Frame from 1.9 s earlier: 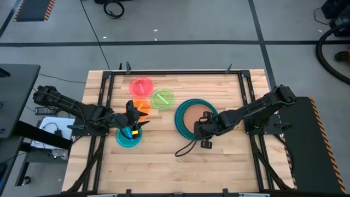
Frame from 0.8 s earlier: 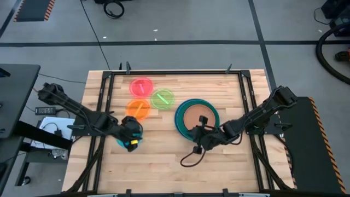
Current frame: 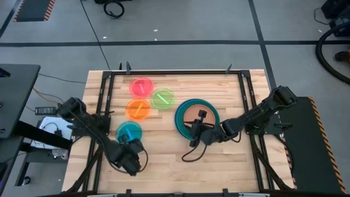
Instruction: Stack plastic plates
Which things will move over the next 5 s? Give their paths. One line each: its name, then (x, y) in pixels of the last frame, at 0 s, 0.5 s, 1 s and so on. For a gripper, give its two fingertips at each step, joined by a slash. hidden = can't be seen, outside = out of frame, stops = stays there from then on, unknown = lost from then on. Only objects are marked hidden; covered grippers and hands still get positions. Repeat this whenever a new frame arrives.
translucent blue plate: (129, 134) (129, 134) (129, 134) (129, 134) (128, 134) (128, 134) (132, 137) (139, 135) (145, 132) (149, 130) (154, 128)
robot's left gripper: (134, 148)/(136, 154) (126, 147)/(128, 152) (126, 146)/(127, 152) (125, 143)/(125, 148) (124, 144)/(124, 147) (124, 149)/(124, 150) (128, 150)/(128, 150) (133, 147)/(133, 147) (138, 143)/(138, 143) (141, 142)/(141, 142) (145, 138)/(145, 139)

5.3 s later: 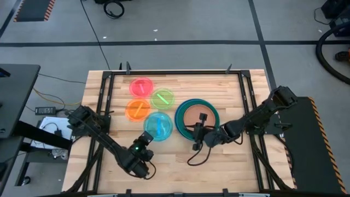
translucent blue plate: (158, 126) (164, 123) (171, 121) (179, 121) (186, 123) (193, 124) (196, 121) (200, 119) stops
robot's left gripper: (148, 135)/(148, 135) (154, 131)/(154, 131) (161, 129)/(161, 129) (167, 128)/(167, 128) (177, 131)/(177, 131) (181, 130)/(181, 130) (188, 129)/(188, 129) (191, 126)/(188, 130) (188, 125)/(186, 129) (180, 124)/(178, 130) (168, 122)/(166, 128)
robot's right gripper: (185, 128)/(185, 126) (187, 129)/(188, 127) (189, 128)/(190, 126) (189, 127)/(190, 125) (193, 126)/(194, 124) (194, 127)/(195, 125) (194, 127)/(195, 125) (193, 128)/(194, 126) (196, 113)/(197, 111) (195, 109)/(196, 107) (188, 107)/(189, 106)

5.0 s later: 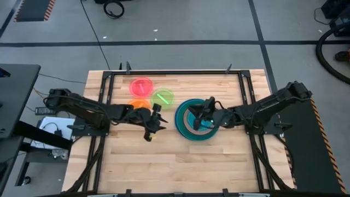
translucent orange plate: (138, 109) (138, 109) (138, 109) (138, 109) (138, 109) (138, 109) (137, 109) (136, 108) (135, 108) (138, 106) (146, 107)
robot's left gripper: (168, 122)/(166, 128) (164, 119)/(162, 124) (160, 117)/(159, 123) (153, 117)/(152, 122) (148, 117)/(149, 122) (141, 118)/(142, 123) (138, 118)/(139, 123) (137, 121)/(137, 121) (137, 120)/(137, 121) (139, 117)/(139, 117) (144, 117)/(144, 117)
robot's right gripper: (188, 107)/(189, 106) (185, 104)/(186, 102) (184, 106)/(185, 104) (177, 113)/(178, 111) (176, 114)/(177, 112) (176, 118)/(177, 115) stops

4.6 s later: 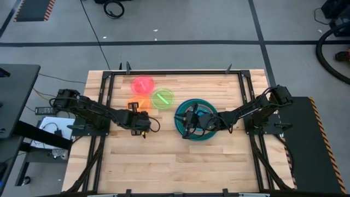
translucent orange plate: (139, 106) (148, 107) (163, 107) (175, 113) (183, 117) (191, 118) (198, 118) stops
robot's left gripper: (140, 117)/(140, 117) (146, 117)/(146, 117) (158, 118)/(158, 118) (167, 124)/(167, 124) (174, 127)/(174, 127) (181, 126)/(181, 126) (189, 124)/(189, 124) (190, 125)/(190, 125) (190, 123)/(188, 126) (180, 120)/(178, 123) (166, 123)/(165, 126)
robot's right gripper: (174, 117)/(175, 115) (174, 116)/(175, 114) (177, 114)/(178, 111) (179, 113)/(180, 111) (179, 113)/(180, 111) (179, 112)/(180, 110) (184, 110)/(185, 108) (185, 110)/(186, 108) (185, 111)/(186, 109) (183, 114)/(184, 112) (182, 115)/(183, 113)

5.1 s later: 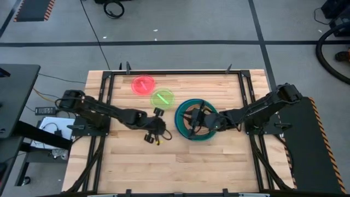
translucent green plate: (162, 99) (162, 99) (162, 99) (162, 99) (162, 99) (162, 99) (165, 98) (166, 100) (169, 100) (176, 104) (188, 112)
robot's left gripper: (164, 125)/(163, 128) (154, 128)/(153, 131) (149, 127)/(148, 130) (145, 128)/(144, 131) (144, 128)/(144, 131) (145, 128)/(145, 131) (145, 128)/(145, 131) (145, 128)/(145, 131) (145, 128)/(145, 131) (145, 128)/(145, 131) (145, 117)/(145, 120)
robot's right gripper: (180, 115)/(181, 113) (172, 116)/(172, 114) (162, 114)/(162, 112) (159, 107)/(160, 105) (164, 108)/(165, 105) (164, 111)/(164, 107) (165, 110)/(165, 109) (165, 110)/(165, 110) (166, 110)/(166, 110) (173, 113)/(173, 112) (183, 121)/(183, 121)

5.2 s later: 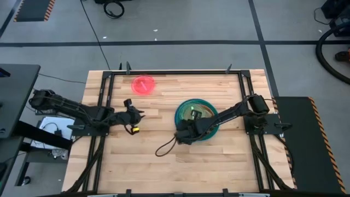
translucent green plate: (193, 114) (198, 116) (200, 117) stops
translucent pink plate: (143, 85) (143, 85) (143, 85) (143, 85) (143, 85) (143, 85) (143, 85) (143, 85) (141, 85) (142, 88) (153, 95)
robot's left gripper: (144, 113)/(145, 116) (143, 106)/(145, 111) (143, 103)/(145, 108) (143, 103)/(145, 109) (143, 101)/(145, 106) (143, 97)/(145, 102) (146, 94)/(148, 99) (144, 91)/(146, 95) (143, 94)/(143, 94) (146, 99)/(146, 99) (153, 106)/(153, 106)
robot's right gripper: (187, 124)/(187, 124) (194, 128)/(194, 128) (195, 129)/(195, 128) (194, 131)/(195, 129) (193, 126)/(194, 124) (190, 125)/(192, 122) (187, 126)/(188, 123) (186, 126)/(188, 124) (186, 127)/(187, 124) (187, 127)/(188, 124) (188, 124)/(189, 121)

